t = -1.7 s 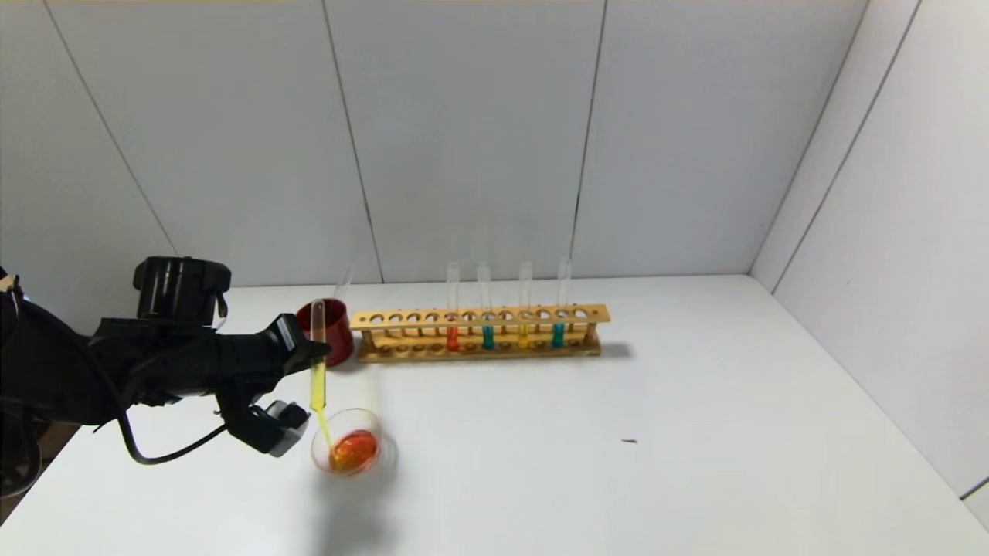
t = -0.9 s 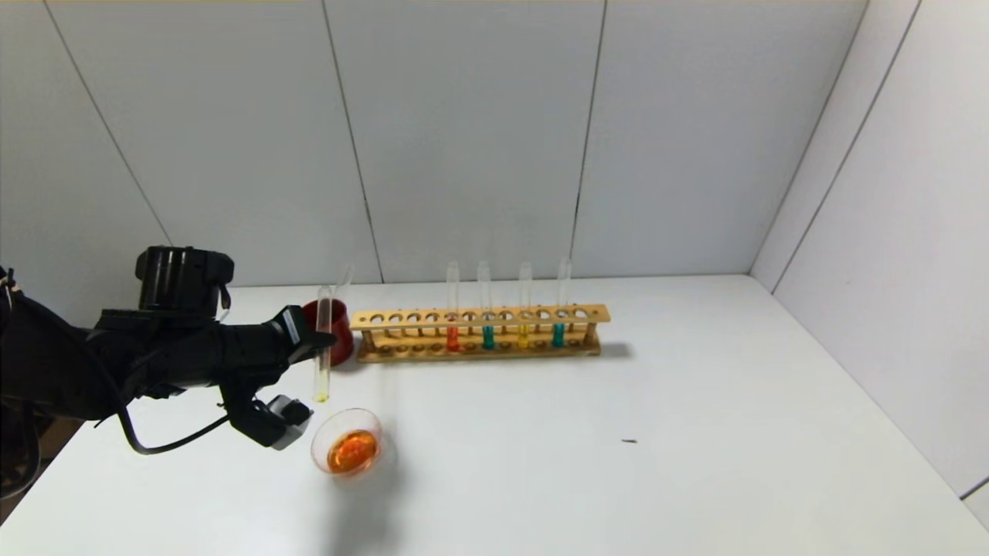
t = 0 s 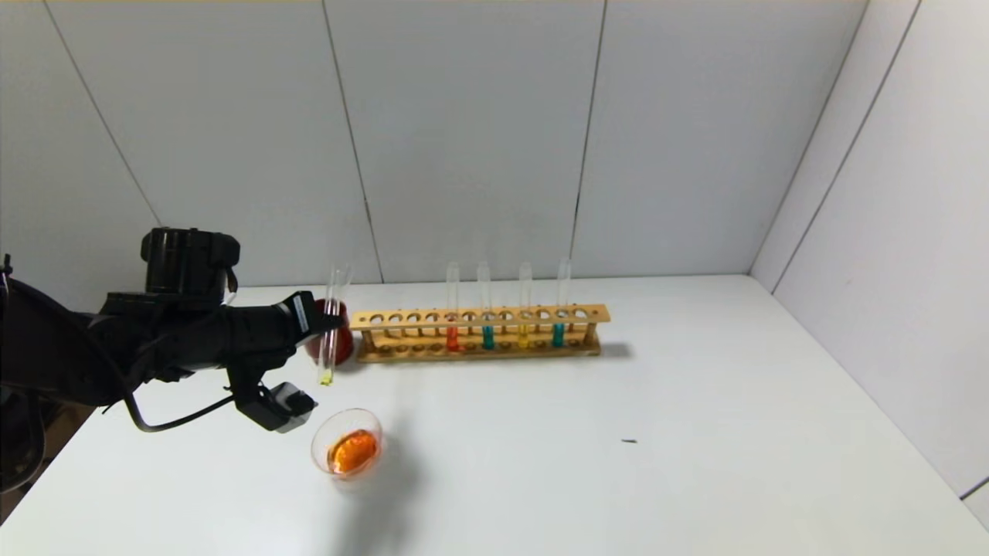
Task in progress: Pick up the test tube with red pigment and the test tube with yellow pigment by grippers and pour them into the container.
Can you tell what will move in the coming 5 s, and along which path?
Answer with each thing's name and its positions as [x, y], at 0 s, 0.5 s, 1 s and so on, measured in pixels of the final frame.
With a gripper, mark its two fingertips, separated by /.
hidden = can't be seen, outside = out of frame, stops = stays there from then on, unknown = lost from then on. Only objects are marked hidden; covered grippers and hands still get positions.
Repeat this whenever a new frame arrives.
test tube with yellow pigment: [331, 326] [332, 313] [328, 309] [275, 278] [283, 273] [296, 269] [305, 271] [308, 285] [309, 295] [311, 311] [312, 324]
robot's left gripper: [338, 319]/[331, 324] [340, 306]/[332, 310] [335, 303]/[328, 308] [283, 259]/[283, 271] [271, 215]/[282, 221] [290, 226]/[300, 227] [300, 261]/[309, 261] [306, 276]/[315, 277] [308, 278]/[318, 279] [293, 281]/[336, 283] [273, 259]/[336, 263]

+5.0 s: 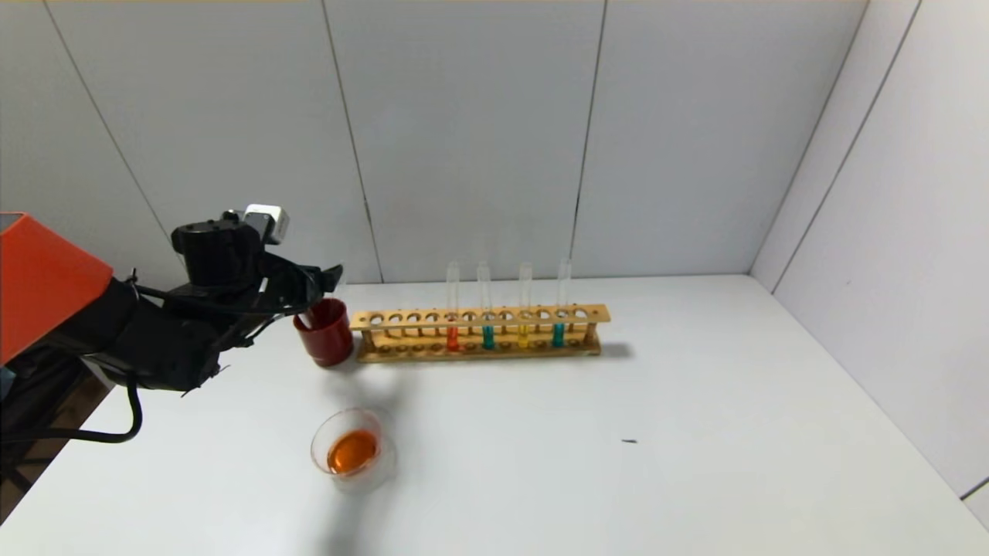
robot's left gripper: [273, 259]/[336, 263] [251, 215]/[322, 224] [313, 204]/[389, 222] [359, 245]/[430, 266] [389, 277]/[453, 297] [407, 281]/[467, 300] [396, 279]/[458, 297] [315, 234]/[395, 253] [78, 266]/[211, 278] outside outside

